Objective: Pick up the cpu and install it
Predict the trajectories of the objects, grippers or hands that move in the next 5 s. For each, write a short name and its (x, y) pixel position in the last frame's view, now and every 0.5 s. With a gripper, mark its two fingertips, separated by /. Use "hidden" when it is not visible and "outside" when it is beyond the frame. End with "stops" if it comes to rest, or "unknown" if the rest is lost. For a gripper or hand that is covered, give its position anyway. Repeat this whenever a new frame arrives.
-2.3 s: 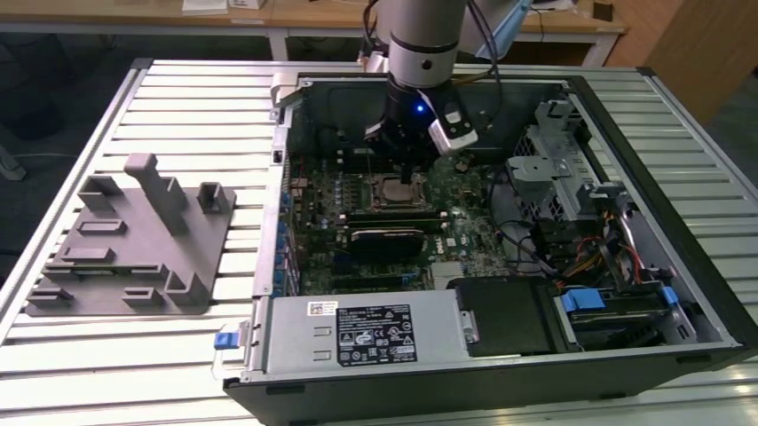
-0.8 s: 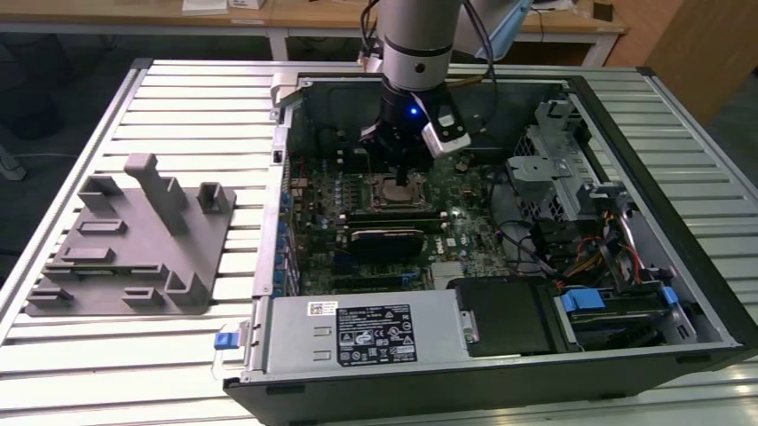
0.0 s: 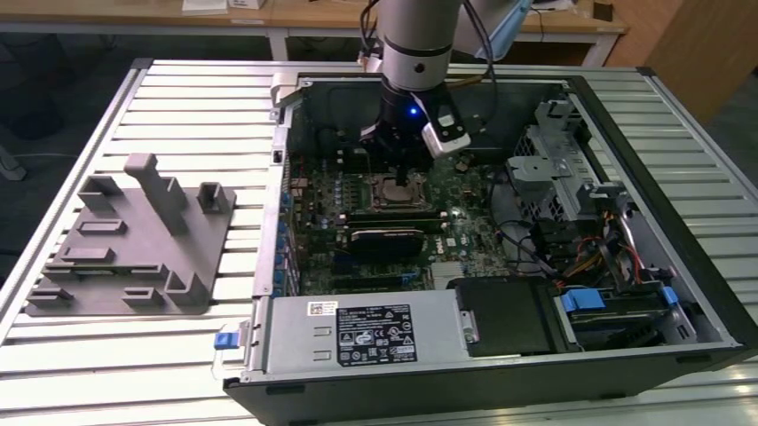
gripper: (400, 182)/(399, 182) (397, 182)/(396, 182) (390, 182)/(390, 182) (384, 182)/(383, 182) (377, 182)/(376, 182) (369, 183)/(369, 183) (365, 183)/(365, 183) (365, 182)/(364, 182) (365, 179)/(364, 179) (365, 175)/(364, 175) (365, 171)/(365, 171)

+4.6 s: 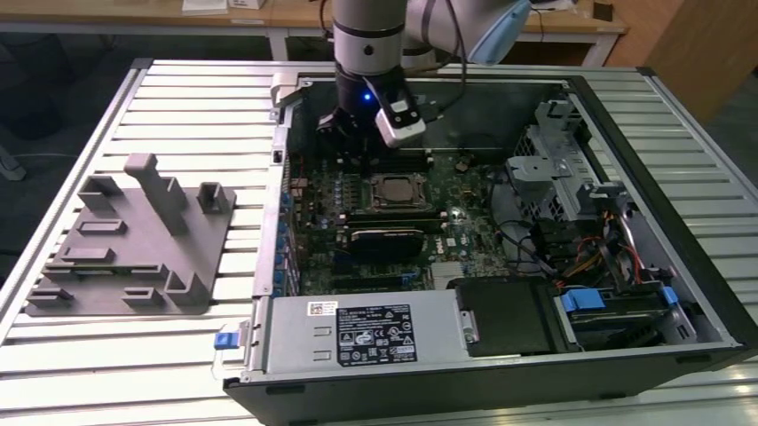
gripper: (365, 174)/(365, 174) (365, 171)/(365, 171) (365, 171)/(364, 171) (364, 169)/(363, 169) (362, 165)/(362, 165) (361, 160)/(361, 160) (359, 159)/(359, 159) (358, 154)/(358, 154) (358, 152)/(358, 152) (359, 152)/(359, 152) (366, 152)/(366, 152)

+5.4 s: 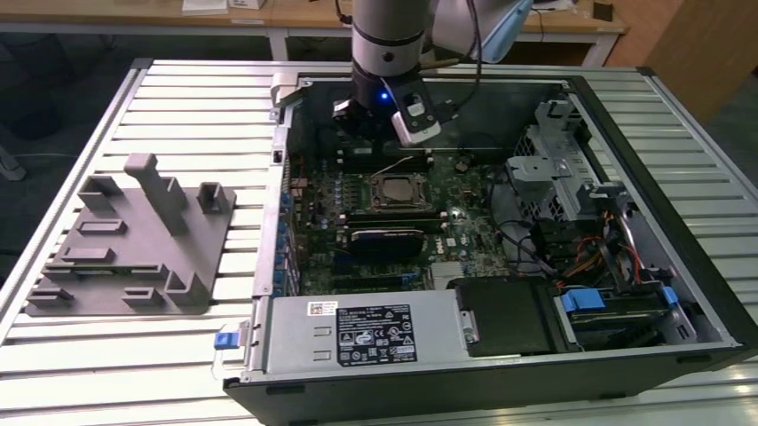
gripper: (377, 152)/(376, 152) (377, 152)/(377, 152) (378, 153)/(378, 153) (380, 154)/(380, 154) (382, 155)/(382, 155) (384, 156)/(384, 156) (387, 156)/(387, 155) stops

